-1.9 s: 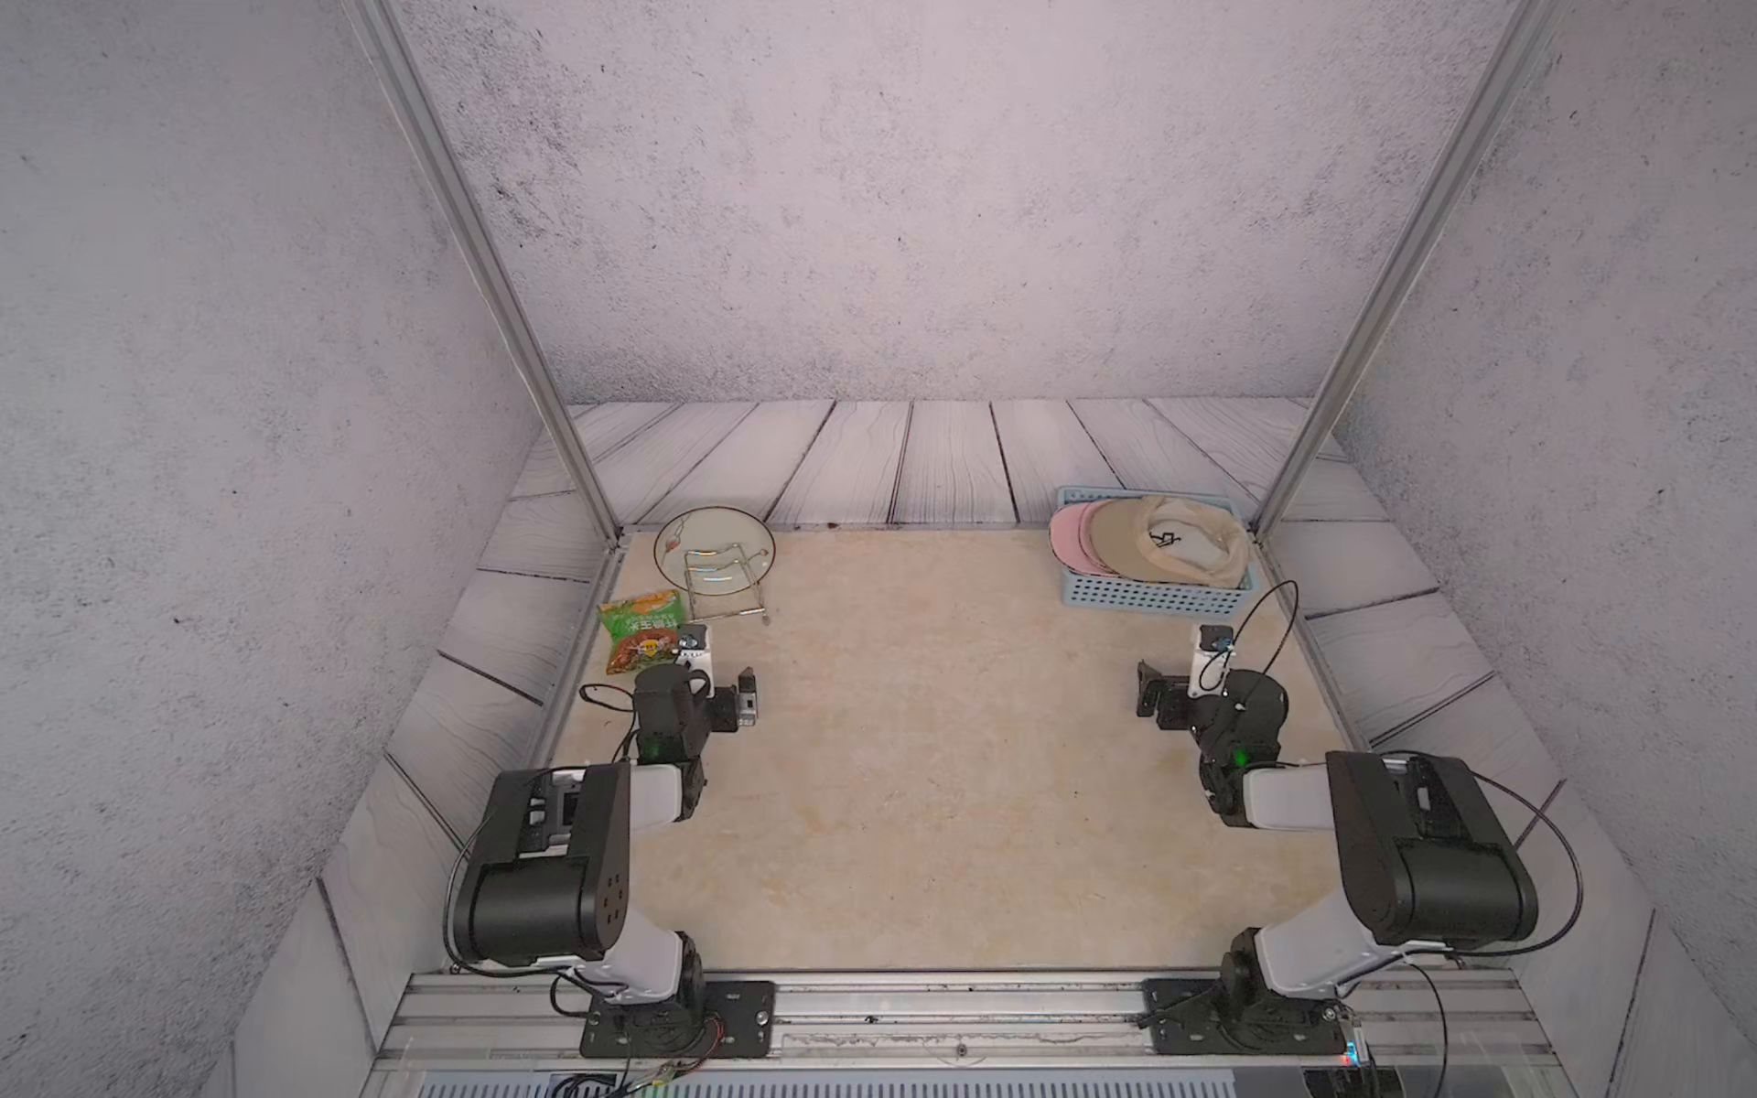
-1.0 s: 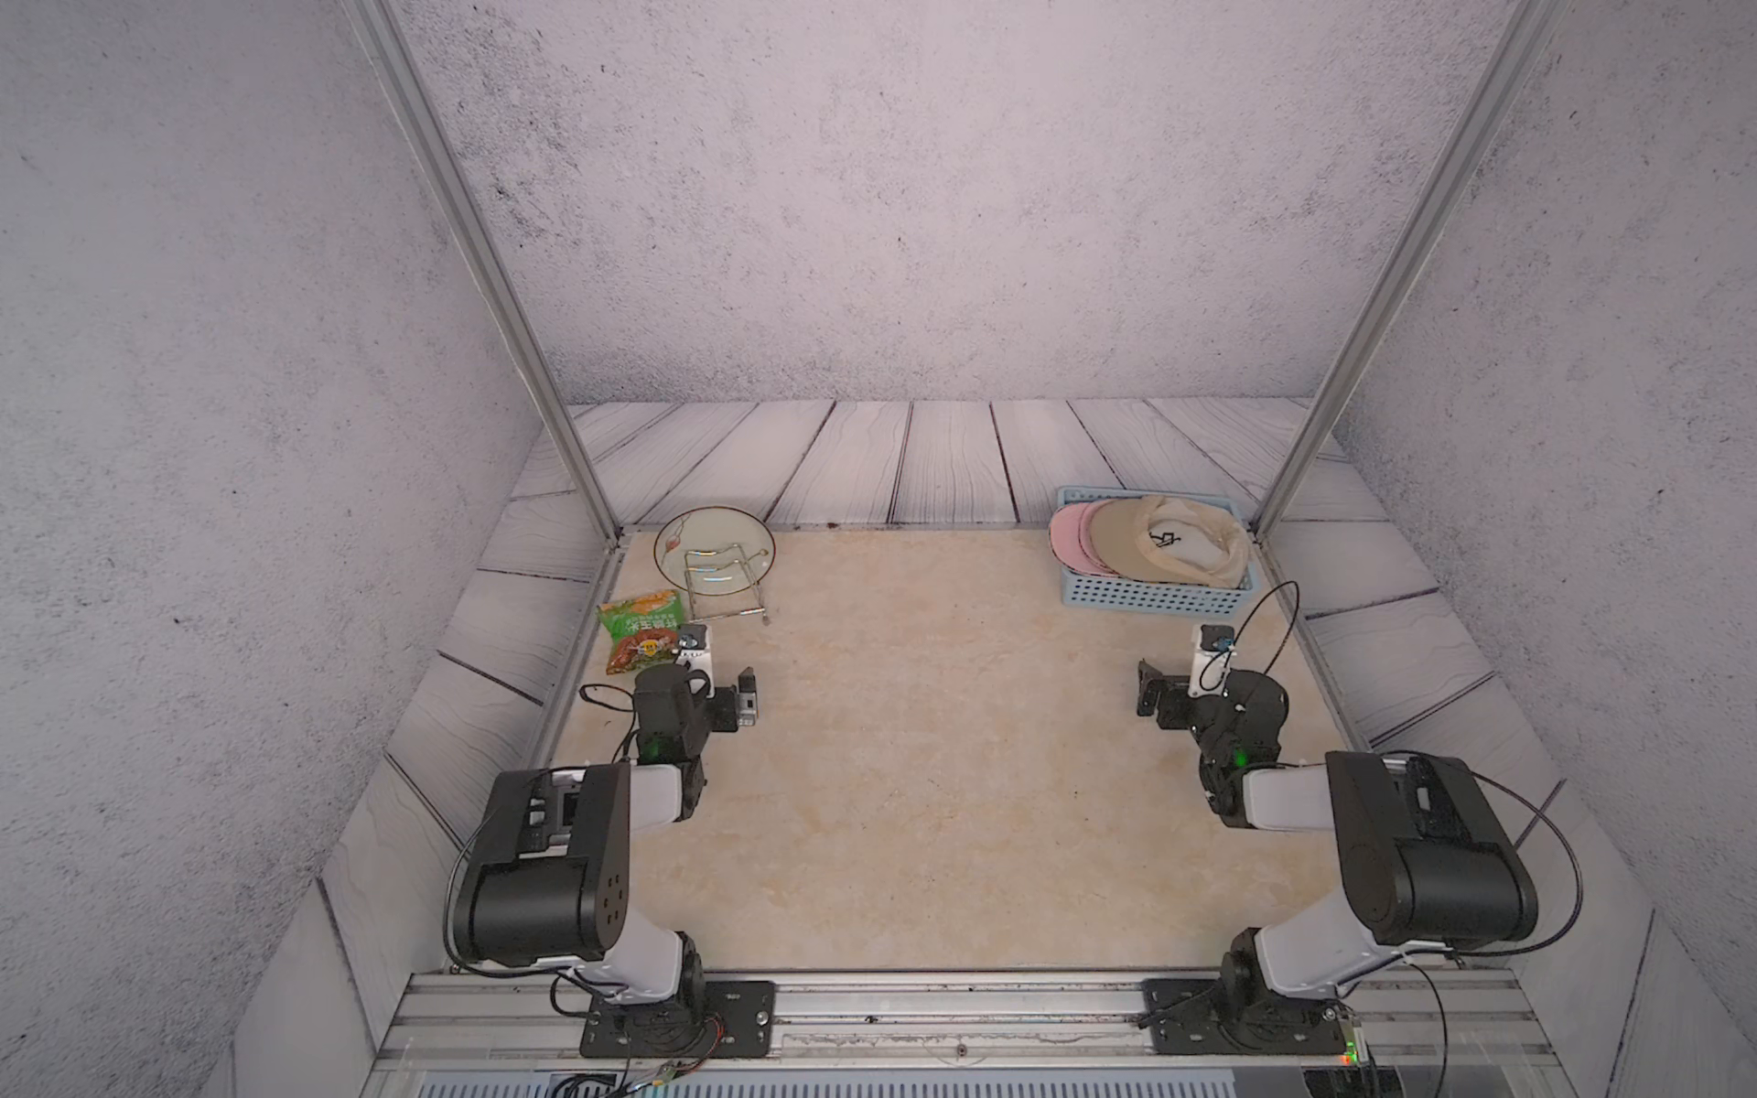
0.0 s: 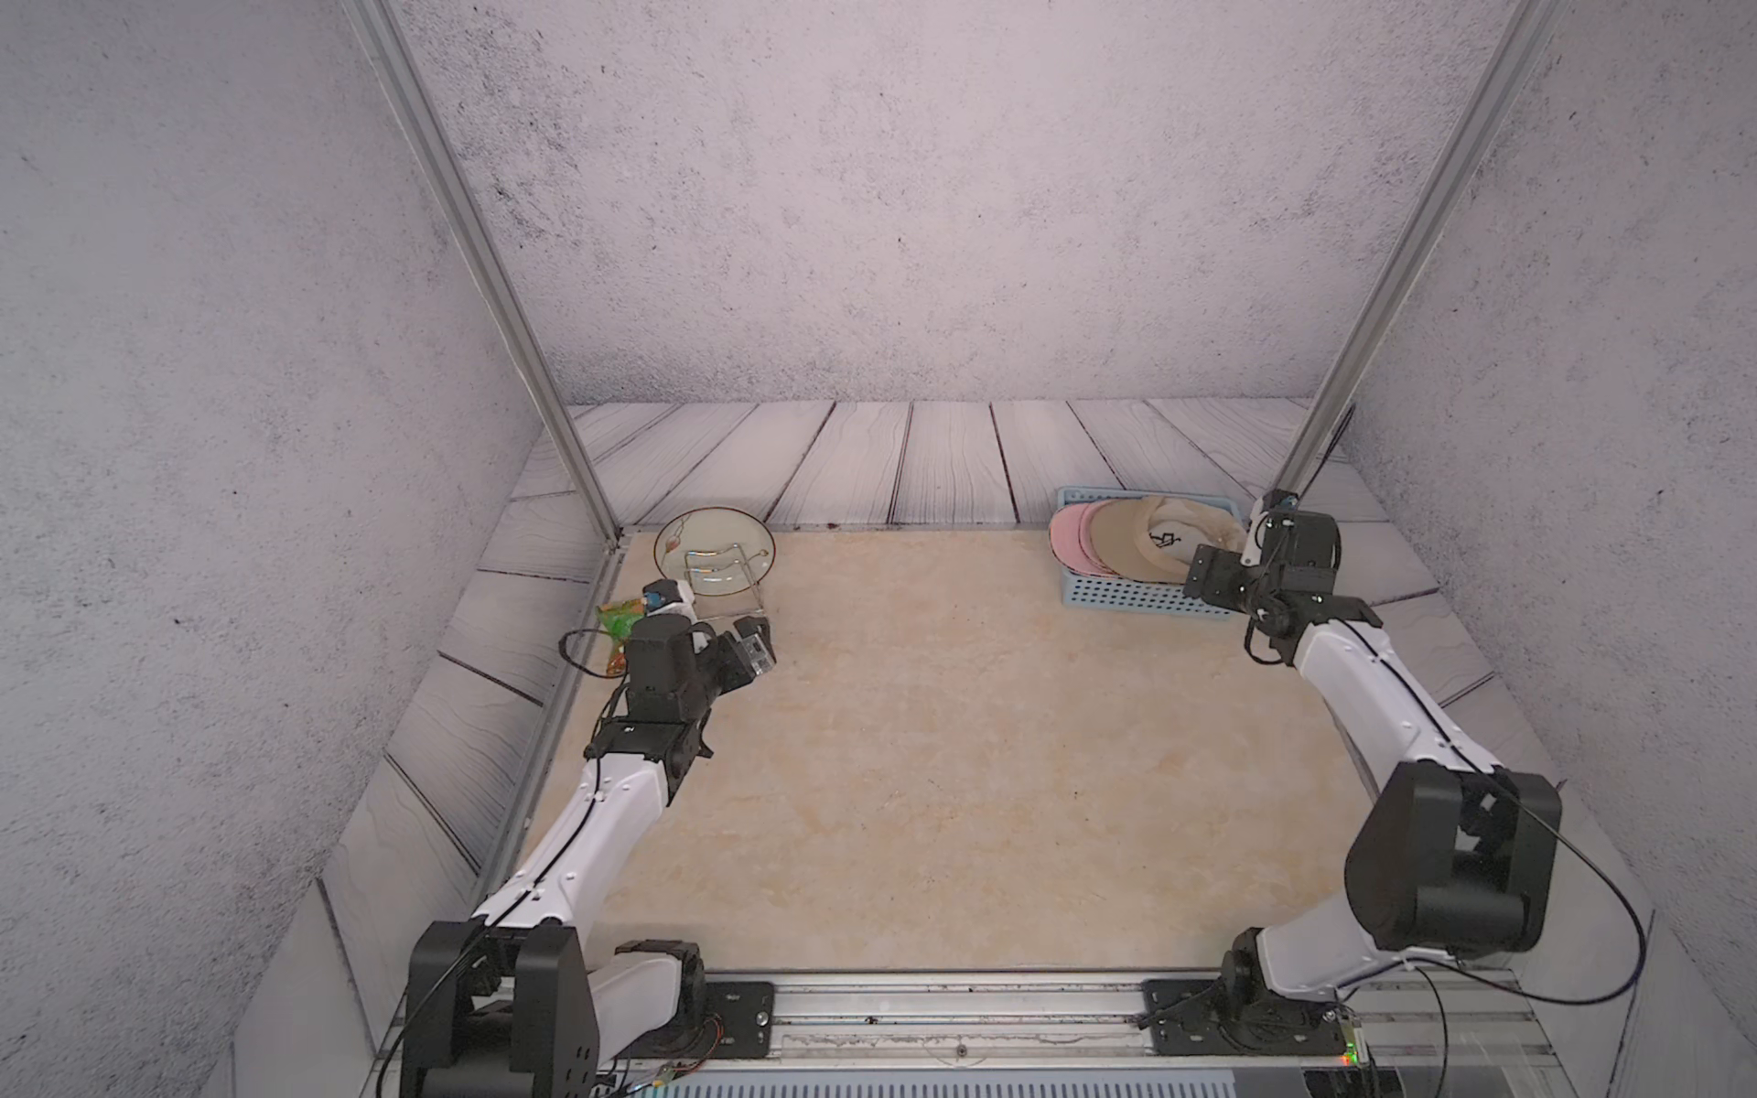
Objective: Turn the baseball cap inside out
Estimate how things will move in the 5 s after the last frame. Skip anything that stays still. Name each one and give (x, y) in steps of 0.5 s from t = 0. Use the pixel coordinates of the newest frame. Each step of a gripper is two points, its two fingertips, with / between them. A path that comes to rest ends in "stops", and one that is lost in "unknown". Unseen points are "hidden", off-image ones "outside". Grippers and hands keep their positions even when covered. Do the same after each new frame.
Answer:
beige baseball cap: (1169, 541) (1169, 541) (1169, 541) (1165, 541) (1160, 540) (1179, 534) (1187, 533) (1148, 552) (1108, 593) (1081, 603) (1084, 609)
robot's left gripper: (707, 649)/(765, 623) (734, 666)/(794, 646) (735, 668)/(796, 648) (738, 669)/(797, 649) (750, 663)/(809, 645) (771, 649)/(830, 638) (827, 614)/(885, 638) (984, 653)/(1018, 726) (1046, 678)/(1081, 748) (1047, 651)/(1095, 704) (1054, 663)/(1103, 720)
robot's right gripper: (1196, 563)/(1263, 580) (1233, 548)/(1263, 561) (1225, 538)/(1245, 548) (1217, 551)/(1217, 551) (1219, 523)/(1220, 523) (1210, 501)/(1210, 501) (1227, 466)/(1227, 466) (1192, 492)/(1193, 493) (1125, 548)/(1125, 549) (1098, 548)/(1098, 548) (1105, 550)/(1105, 551)

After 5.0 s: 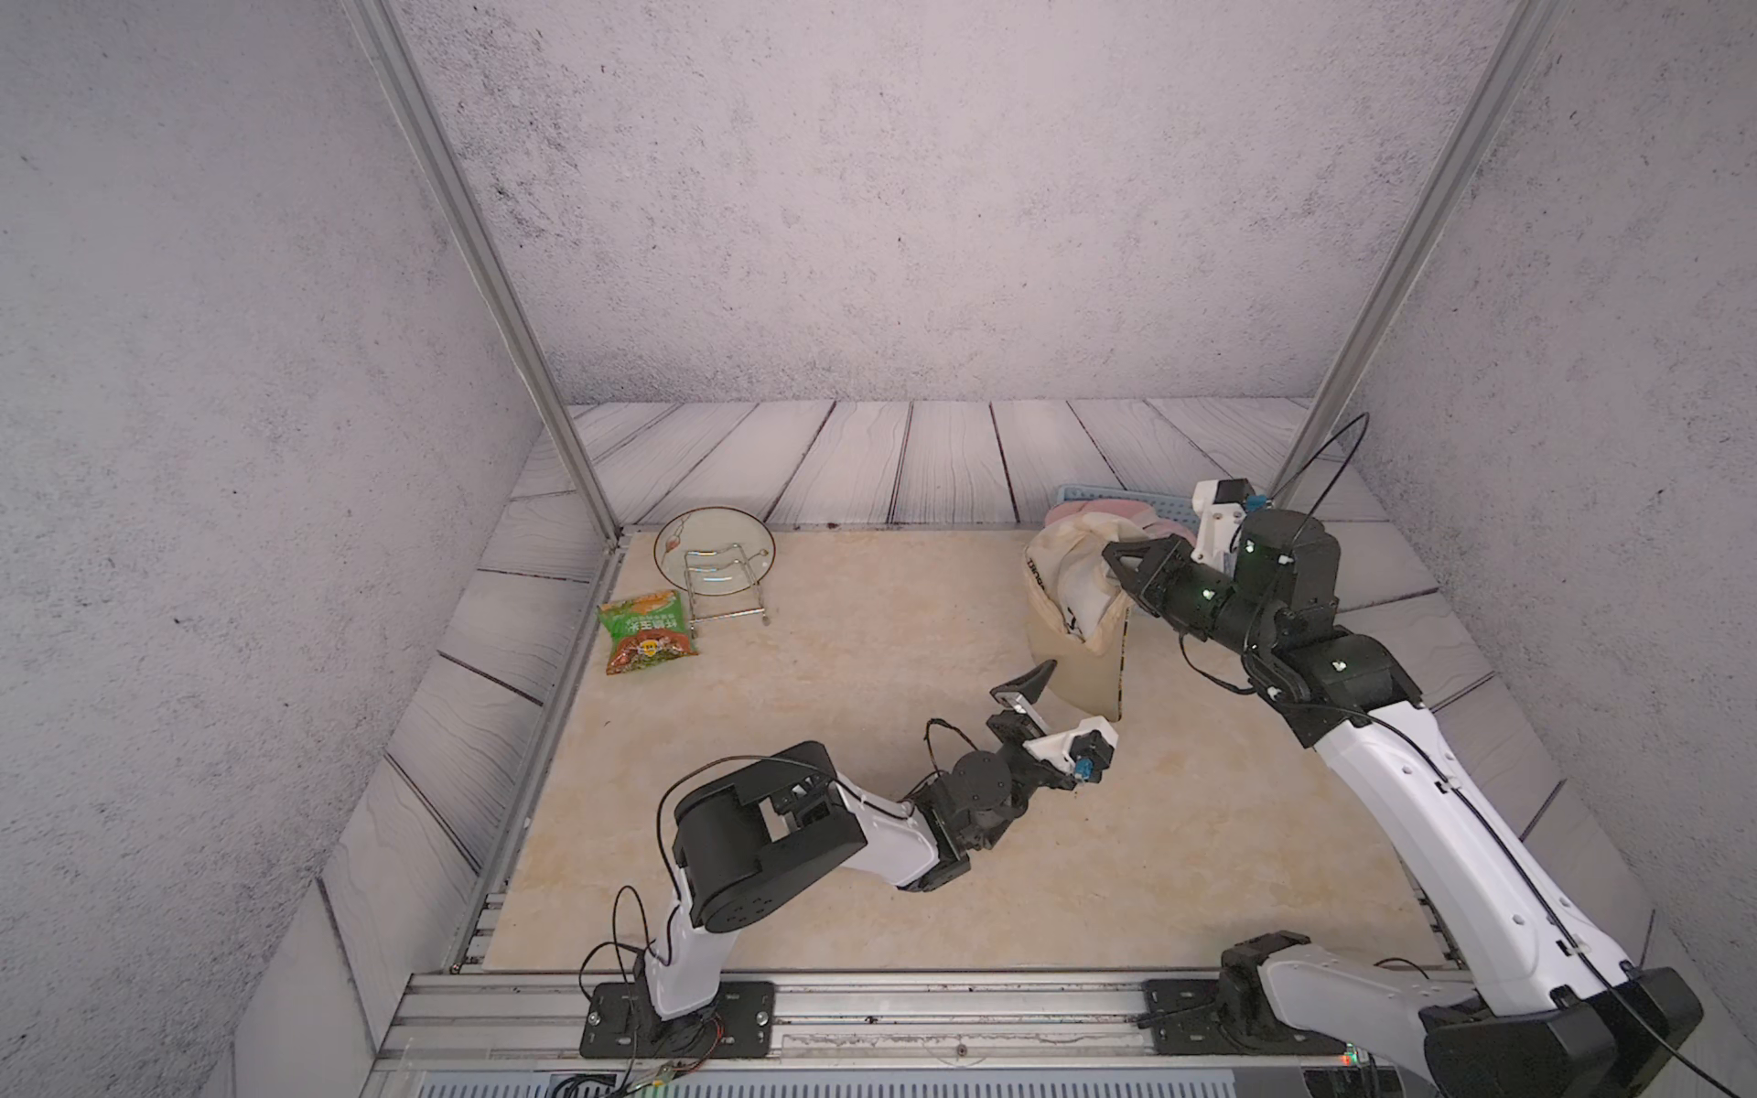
beige baseball cap: (1084, 609) (1090, 613) (1093, 614) (1084, 613) (1057, 636) (1023, 659) (988, 667) (997, 689) (988, 703) (991, 727) (991, 726)
robot's left gripper: (1054, 663)/(1103, 720) (1059, 684)/(1110, 743) (1069, 661)/(1126, 715) (1062, 672)/(1067, 676) (994, 659)/(996, 662) (956, 652)/(959, 653) (962, 663)/(965, 664) (971, 683)/(973, 683) (962, 693)/(965, 693) (951, 720)/(953, 719) (947, 720)/(949, 719)
robot's right gripper: (1105, 550)/(1105, 551) (1115, 556)/(1115, 556) (1116, 557)/(1116, 558) (1123, 577)/(1124, 577) (1097, 594)/(1121, 601) (1034, 627)/(1057, 621) (980, 673)/(995, 669) (1000, 669)/(1033, 666) (990, 693)/(1020, 694) (988, 719)/(1019, 722) (1011, 715)/(1047, 717)

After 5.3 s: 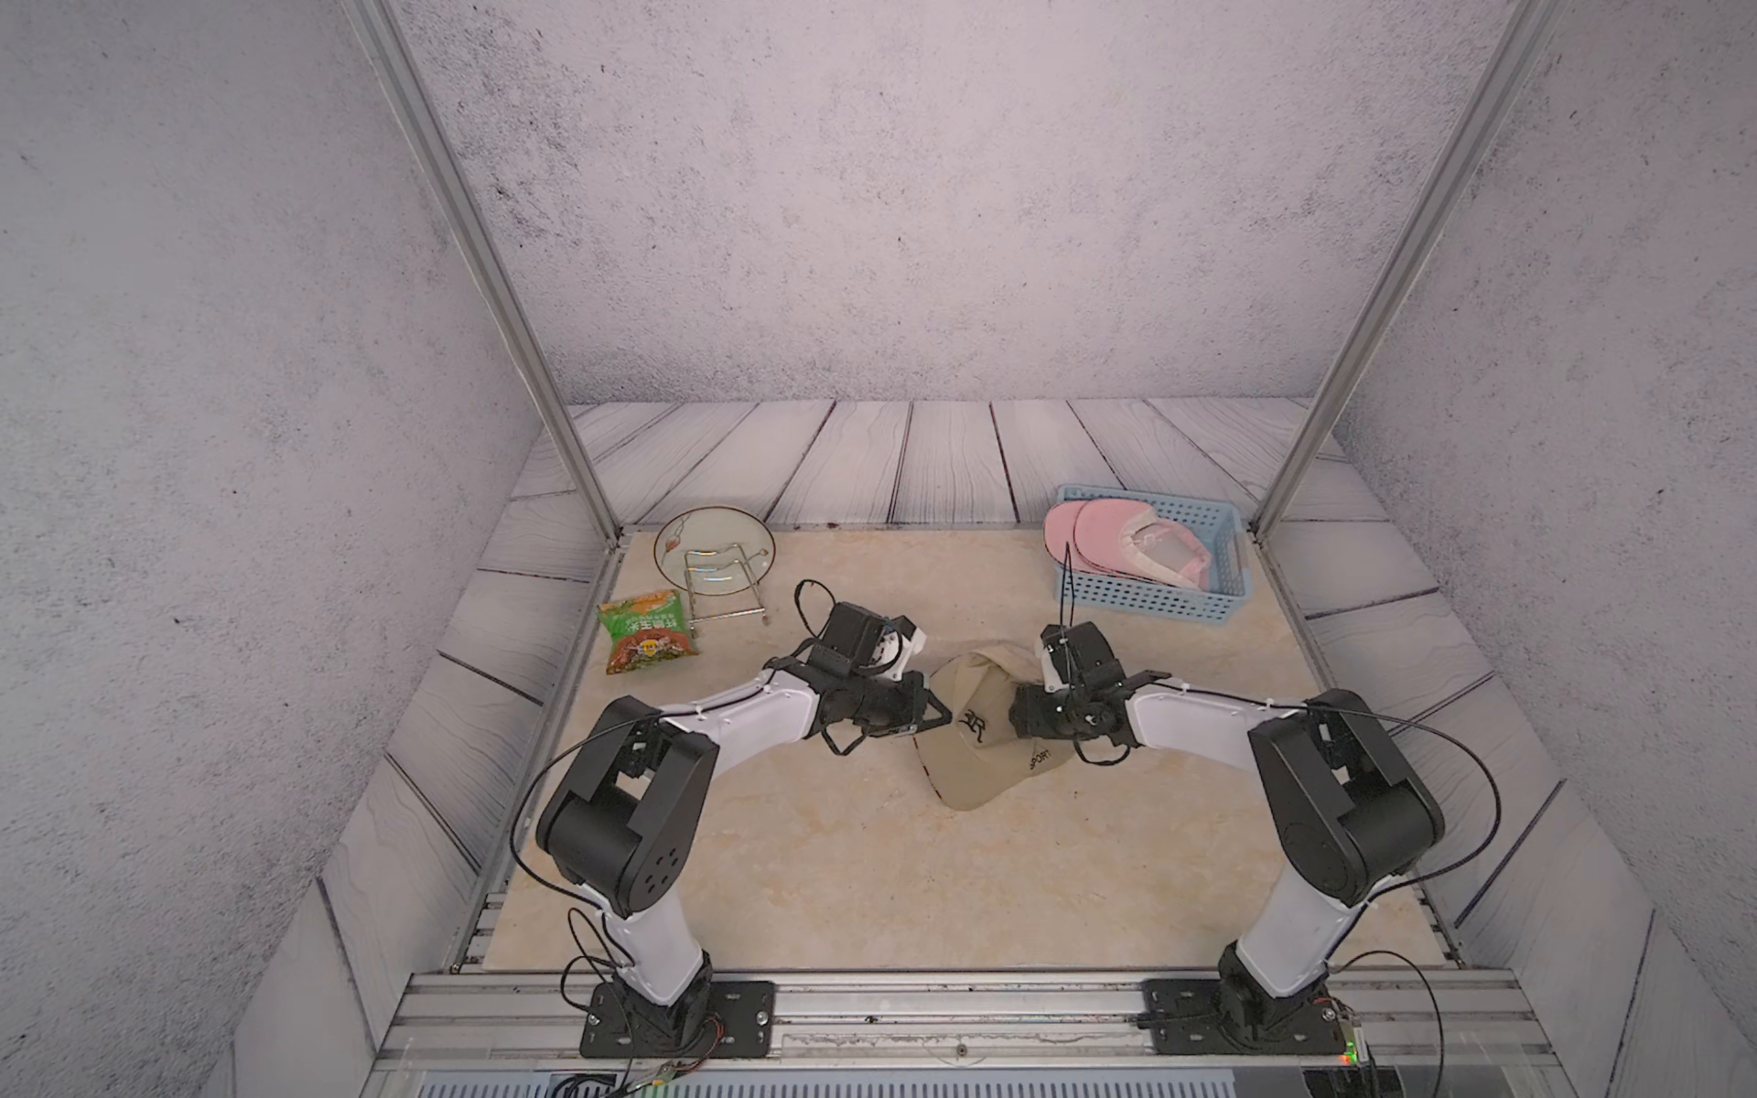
beige baseball cap: (991, 725) (984, 720) (977, 694) (955, 663) (937, 635) (933, 632) (934, 632) (968, 665) (974, 700) (959, 689) (947, 663)
robot's left gripper: (947, 720)/(949, 719) (933, 719)/(936, 718) (920, 691)/(922, 690) (912, 673)/(914, 671) (891, 630)/(892, 627) (905, 645)/(906, 642) (844, 591)/(886, 575) (891, 587)/(936, 639) (945, 640)/(962, 676) (948, 645)/(949, 648) (926, 622)/(927, 624)
robot's right gripper: (1010, 717)/(1043, 718) (1000, 713)/(1002, 713) (1045, 689)/(1046, 690) (1034, 679)/(1057, 676) (971, 737)/(995, 692) (959, 687)/(973, 667) (992, 645)/(994, 643) (1012, 664)/(1014, 661) (997, 686)/(998, 684) (1002, 693)/(1012, 679) (993, 706)/(1003, 688)

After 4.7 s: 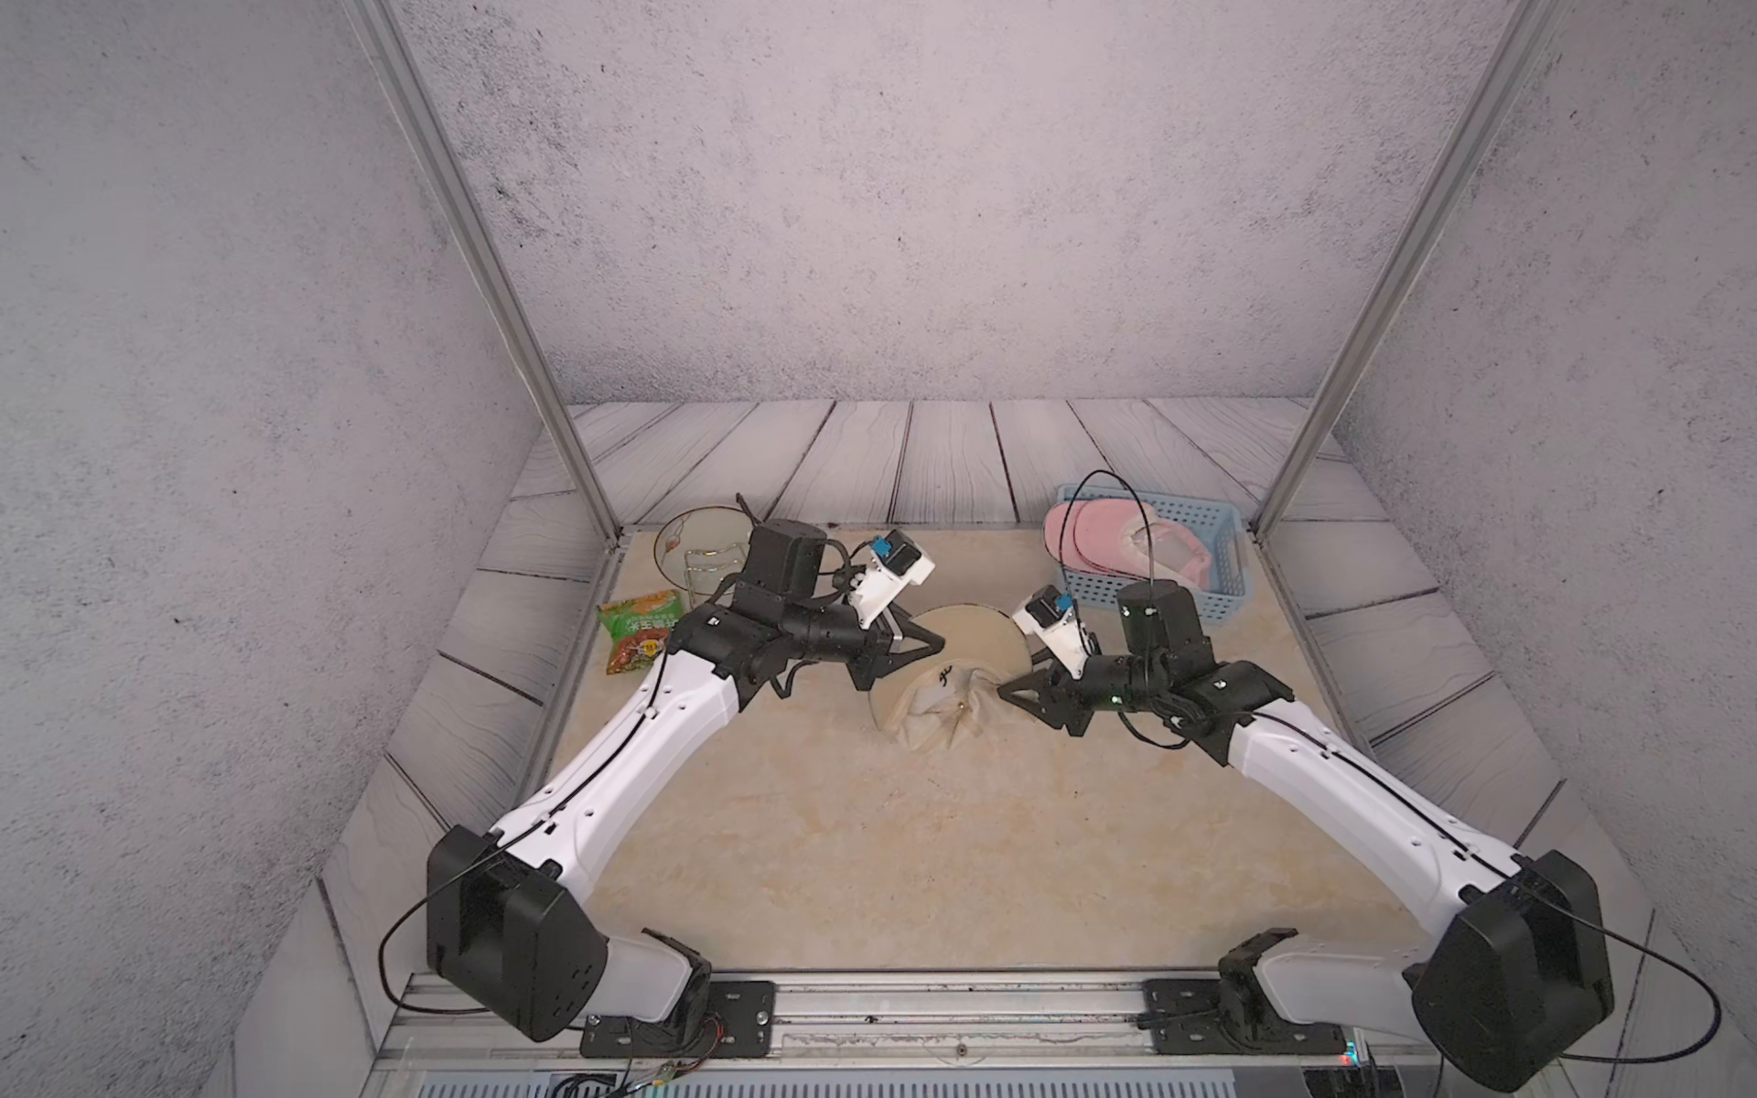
beige baseball cap: (950, 678) (944, 653) (939, 645) (946, 661) (944, 674) (929, 685) (914, 697) stops
robot's left gripper: (940, 640)/(942, 643) (922, 611)/(924, 614) (906, 602)/(908, 604) (917, 609)/(919, 609) (889, 641)/(892, 640) (882, 647)/(884, 646) (849, 670)/(851, 667) (848, 682)/(850, 679) (848, 683)/(849, 680) (844, 688)/(845, 685) (848, 668)/(851, 666)
robot's right gripper: (997, 695)/(1008, 677) (995, 714)/(1006, 697) (1001, 696)/(1002, 695) (1041, 660)/(1044, 660) (1046, 696)/(1062, 696) (1014, 703)/(1044, 697) (957, 775)/(974, 741) (928, 781)/(947, 745) (934, 736)/(952, 714) (949, 737)/(960, 724) (929, 757)/(930, 756)

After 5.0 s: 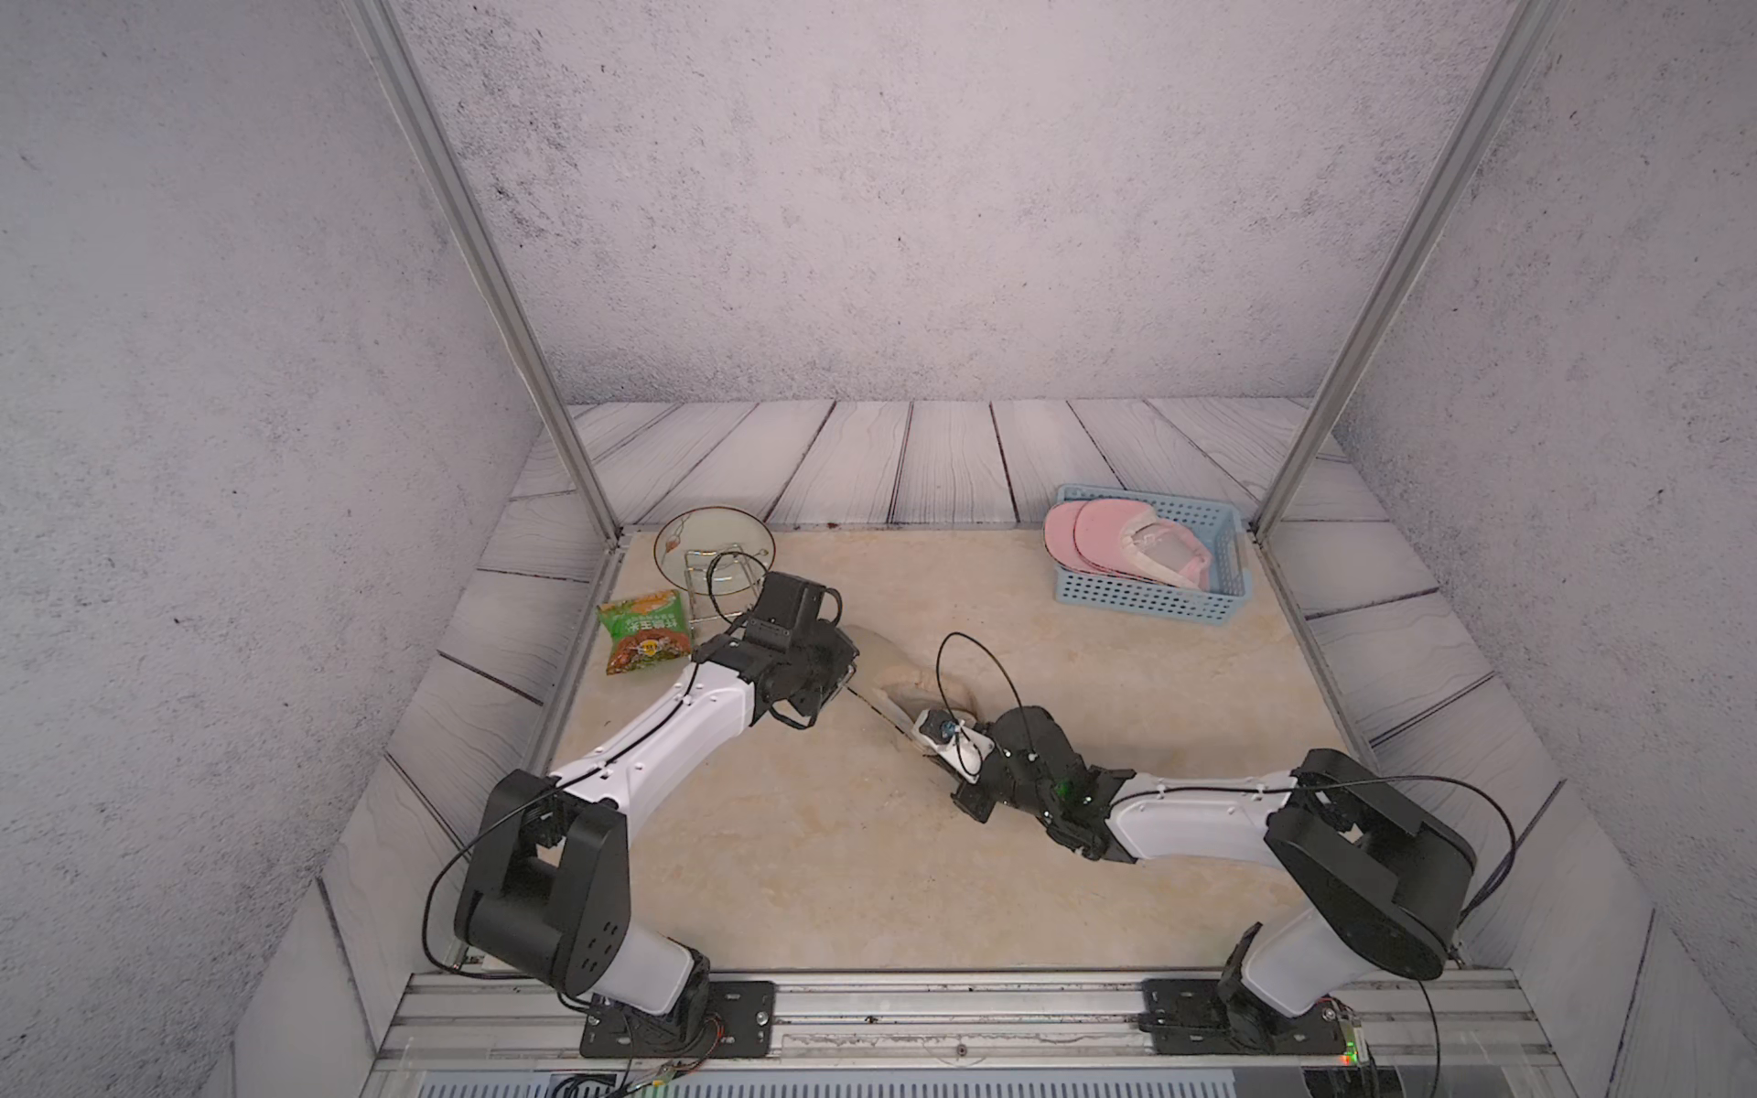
beige baseball cap: (909, 697) (920, 686) (925, 678) (946, 692) (970, 692) (966, 701) (971, 704) (979, 705) (976, 699) (965, 689) (954, 679)
robot's left gripper: (848, 668)/(851, 666) (885, 619)/(888, 618) (896, 624)/(899, 624) (913, 630)/(915, 630) (951, 629)/(953, 628) (940, 640)/(941, 639) (932, 631)/(934, 630) (945, 640)/(946, 639) (941, 621)/(943, 621) stops
robot's right gripper: (929, 757)/(930, 756) (902, 783)/(903, 779) (932, 779)/(946, 754) (947, 723)/(950, 719) (948, 684)/(949, 683) (992, 690)/(993, 689) (1008, 733)/(1009, 733) (958, 723)/(959, 722) (939, 759)/(940, 759) (997, 739)/(998, 739) (977, 722)/(1004, 708)

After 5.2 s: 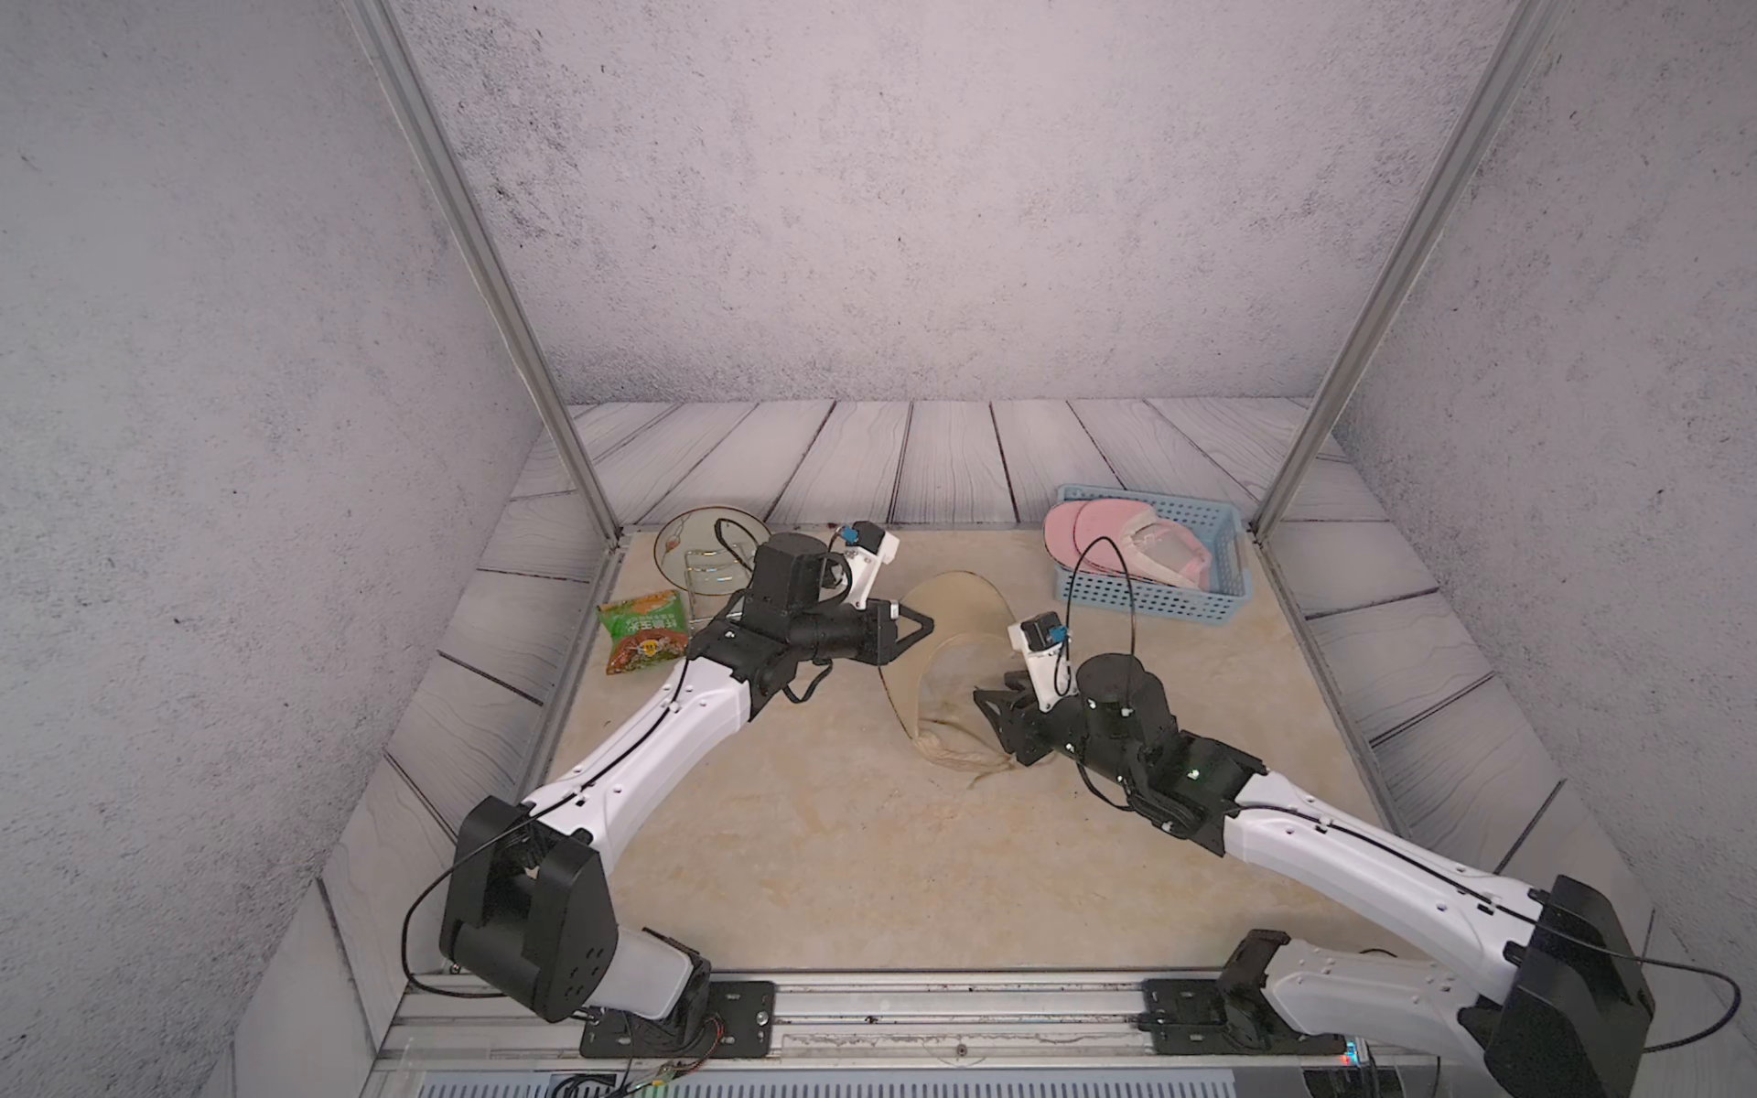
beige baseball cap: (950, 675) (932, 646) (922, 615) (916, 606) (920, 605) (924, 604) (907, 594) (892, 587) (894, 587) stops
robot's left gripper: (929, 625)/(931, 625) (913, 613)/(916, 613) (921, 582)/(924, 585) (945, 622)/(948, 625) (954, 631)/(956, 634) (943, 621)/(966, 666) (848, 582)/(913, 625) (832, 594)/(901, 632) (829, 594)/(898, 631) (823, 598)/(893, 632) (812, 606)/(880, 626)
robot's right gripper: (977, 694)/(1007, 678) (997, 680)/(1033, 666) (984, 616)/(1012, 616) (972, 602)/(993, 616) (966, 612)/(985, 629) (968, 616)/(969, 618) (960, 619)/(962, 620) (929, 592)/(930, 594) (942, 580)/(952, 587) (968, 570)/(1000, 576) (1049, 533)/(1090, 531)

